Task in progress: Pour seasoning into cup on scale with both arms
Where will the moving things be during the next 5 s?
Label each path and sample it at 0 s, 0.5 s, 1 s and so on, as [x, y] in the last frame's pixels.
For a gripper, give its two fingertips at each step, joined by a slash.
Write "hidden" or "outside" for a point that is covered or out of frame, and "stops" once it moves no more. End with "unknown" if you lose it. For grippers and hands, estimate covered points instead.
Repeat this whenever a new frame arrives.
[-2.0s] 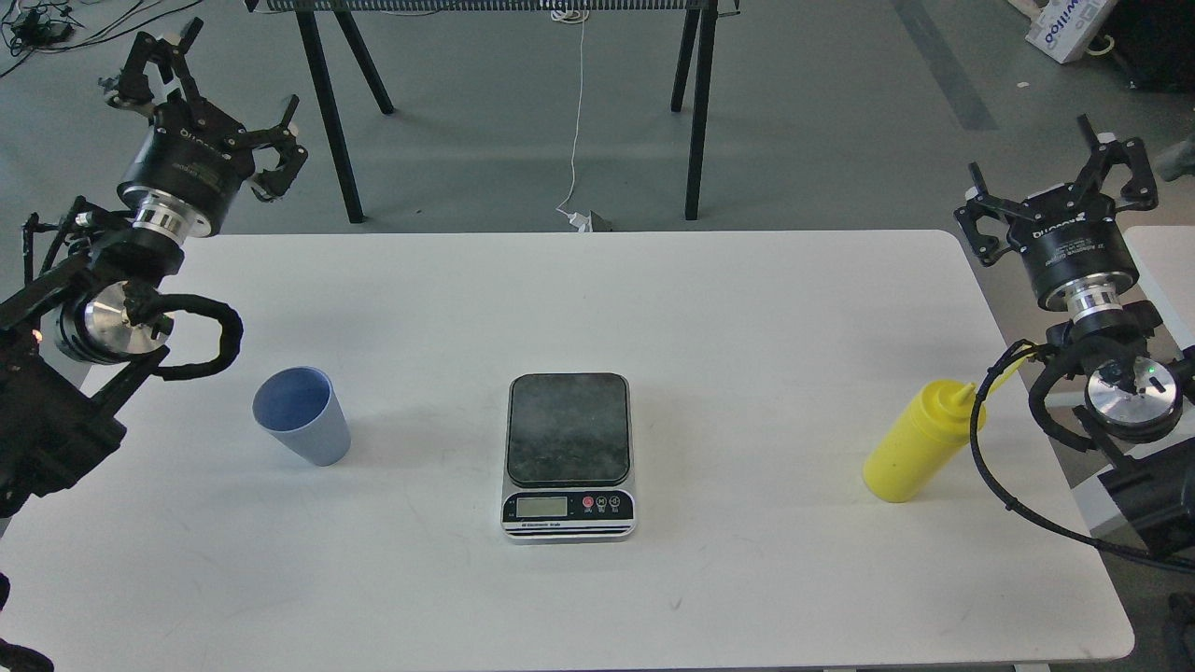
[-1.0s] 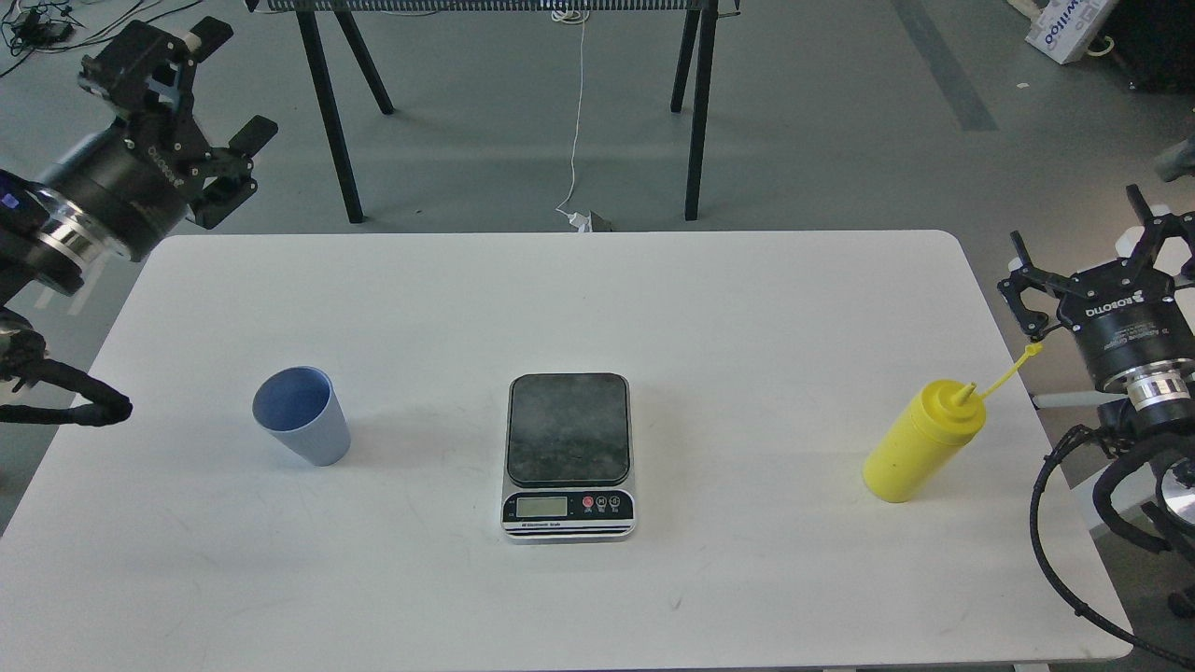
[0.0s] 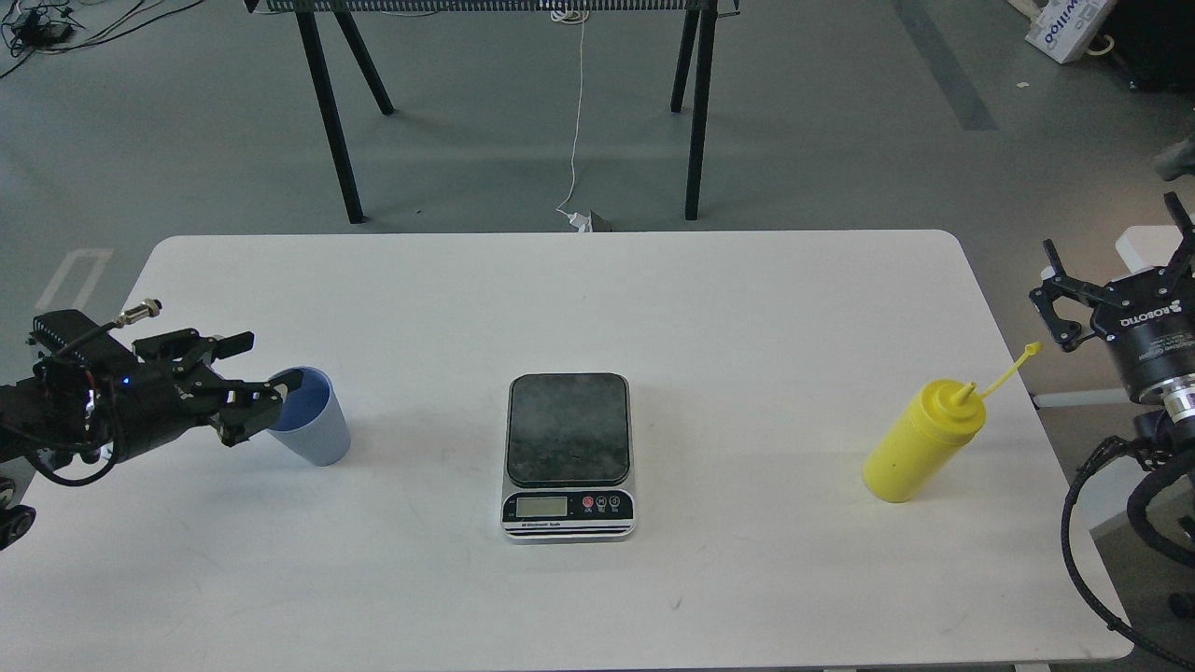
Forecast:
blue plastic cup: [302, 414] [302, 414] [316, 372] [507, 334] [554, 401] stops
robot's left gripper: [300, 381]/[260, 347] [282, 389]/[276, 384] [300, 344]/[296, 341] [493, 293]/[489, 289] [557, 376]/[554, 370] [561, 375]/[552, 360] [564, 332]/[520, 284] [517, 47]/[507, 115] outside/[353, 45] [230, 20]/[319, 95] [224, 26]/[313, 101]
robot's right gripper: [1175, 195]/[1061, 237] [1175, 195]/[1061, 236] [1176, 196]/[1062, 238] [1193, 194]/[1077, 236] outside/[1097, 256] outside/[1100, 257] outside/[1098, 261] [1175, 346]/[1064, 373] [1072, 517]/[975, 534] [990, 492]/[902, 512] [971, 434]/[887, 455]

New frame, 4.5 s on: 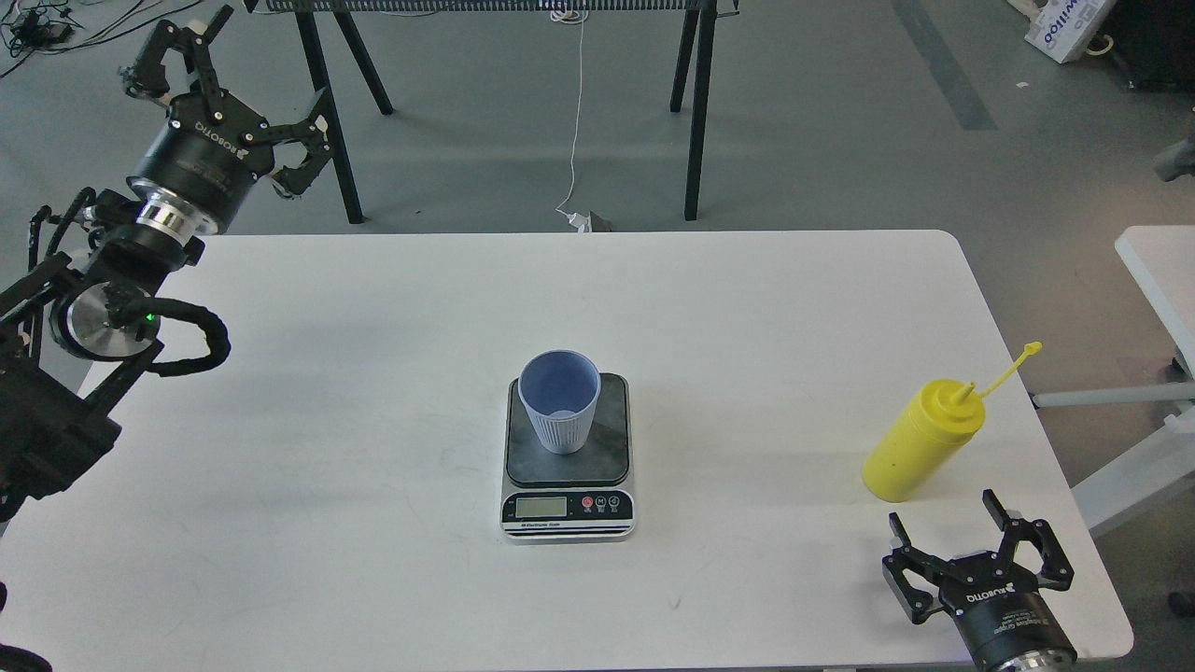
yellow squeeze bottle: [924, 439] [925, 427] [926, 415] [915, 365] [827, 276] [739, 187] [630, 172] [577, 214] [558, 250] [662, 212] [774, 169]
robot's left gripper: [229, 21]/[317, 95] [224, 26]/[313, 101] [207, 18]/[298, 94] [189, 8]/[283, 85] [146, 16]/[240, 91] [120, 56]/[209, 122] [119, 32]/[210, 101] [114, 19]/[207, 90] [107, 12]/[203, 83] [102, 3]/[199, 75] outside/[194, 54]
robot's right gripper: [989, 491]/[902, 510] [970, 433]/[886, 455] [942, 404]/[891, 417] [944, 303]/[912, 315] [802, 124]/[780, 155] [721, 80]/[719, 106] [582, 188]/[595, 190] [535, 255]/[547, 248] [529, 263]/[541, 257] [538, 206]/[550, 204] [727, 123]/[730, 138]

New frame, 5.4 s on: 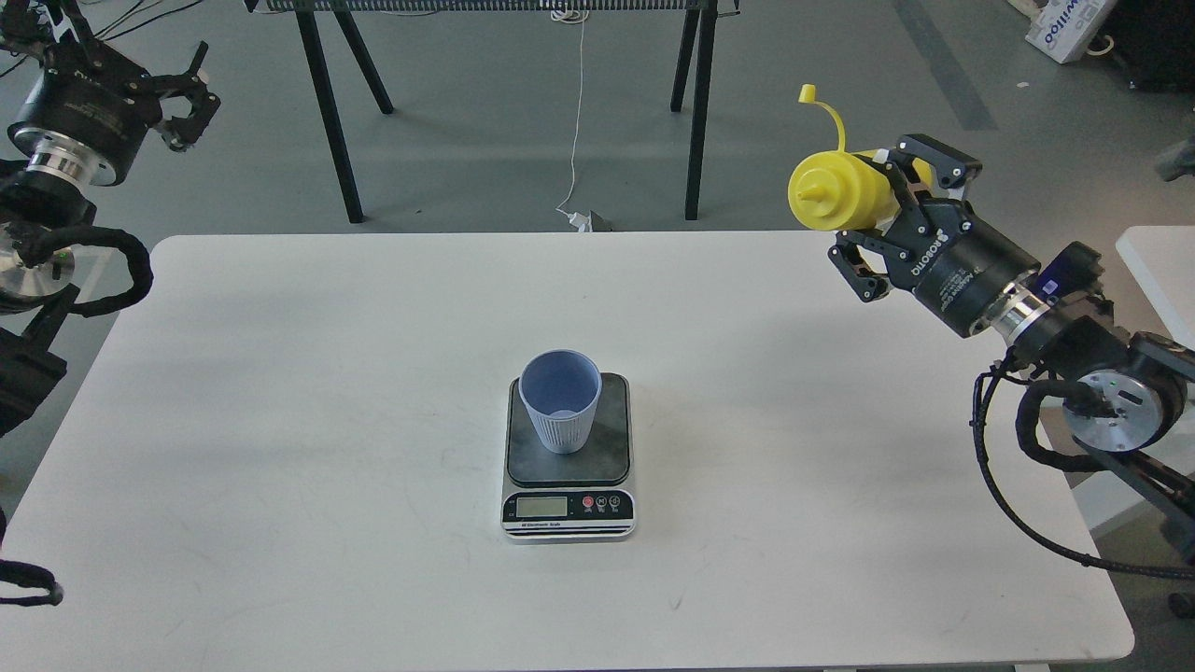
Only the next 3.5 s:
yellow squeeze bottle: [853, 189] [894, 297] [865, 365] [859, 394] [873, 401] stops
robot's left gripper: outside/[199, 53] [124, 13]/[218, 83] [128, 4]/[222, 76] outside/[229, 72] outside/[203, 52] stops
robot's right gripper: [849, 159]/[836, 178] [901, 290]/[881, 300] [886, 350]/[844, 368] [874, 355]/[813, 380] [935, 370]/[855, 403] [1063, 403]/[974, 438] outside/[1121, 118] unknown

